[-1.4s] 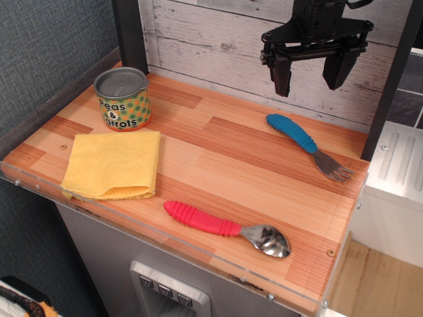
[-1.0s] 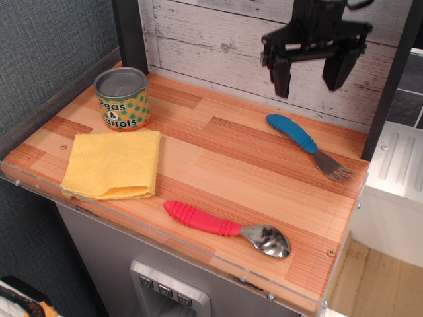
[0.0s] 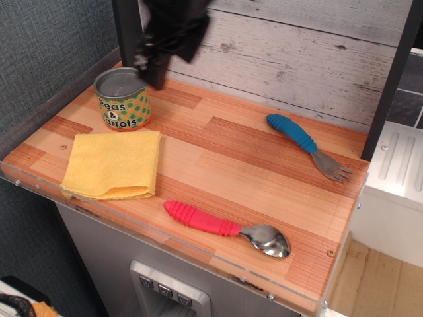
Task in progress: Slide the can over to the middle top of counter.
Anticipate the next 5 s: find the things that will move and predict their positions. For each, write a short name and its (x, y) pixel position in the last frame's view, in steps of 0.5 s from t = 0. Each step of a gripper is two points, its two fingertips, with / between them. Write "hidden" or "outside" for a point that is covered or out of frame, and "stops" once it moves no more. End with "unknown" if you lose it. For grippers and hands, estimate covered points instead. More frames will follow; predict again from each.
peas and carrots can: (123, 100) (123, 100) (123, 100) (123, 100) (123, 100) (124, 99) (132, 96) (149, 97) (166, 98) (188, 103) (207, 108)
black robot gripper: (159, 89)/(188, 62) (112, 96)/(127, 66) (79, 100)/(81, 70) (77, 105)/(69, 76) (83, 109)/(69, 81) (96, 110)/(81, 81) (107, 110)/(94, 81) (120, 110)/(112, 81) (136, 110)/(131, 80) (153, 117)/(152, 86) (166, 127)/(169, 94)

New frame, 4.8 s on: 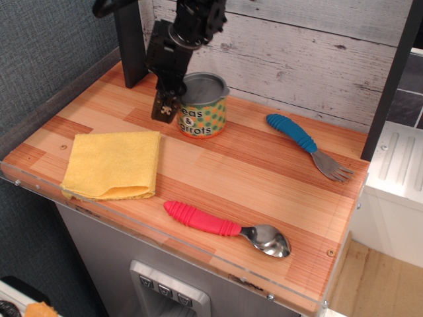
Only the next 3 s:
peas and carrots can: (201, 106) (216, 113) (225, 118) stops
black robot gripper: (163, 122)/(165, 90) (173, 130)/(178, 98) (177, 129)/(184, 97) (176, 109)/(189, 80) (180, 86)/(206, 63) (185, 66)/(229, 51) (180, 68)/(236, 58)

